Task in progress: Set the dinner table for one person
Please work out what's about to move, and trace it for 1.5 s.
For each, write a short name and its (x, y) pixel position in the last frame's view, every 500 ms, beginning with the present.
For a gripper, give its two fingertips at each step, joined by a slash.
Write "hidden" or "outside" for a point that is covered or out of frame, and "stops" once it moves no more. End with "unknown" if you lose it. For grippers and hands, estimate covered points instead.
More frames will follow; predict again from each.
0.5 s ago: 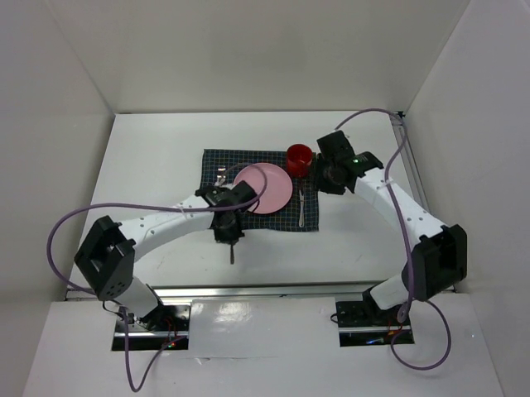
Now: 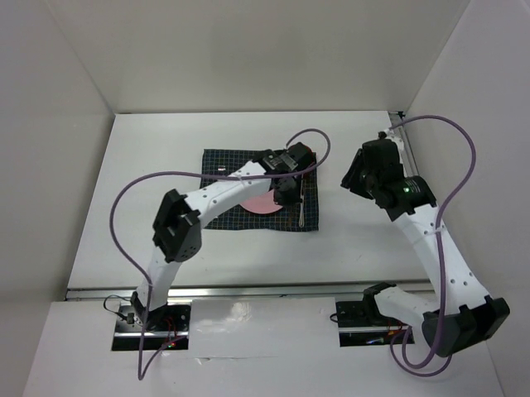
robot's right gripper: (345, 179)/(356, 184) (351, 185)/(363, 190) (352, 188)/(365, 194) (353, 189)/(366, 196)

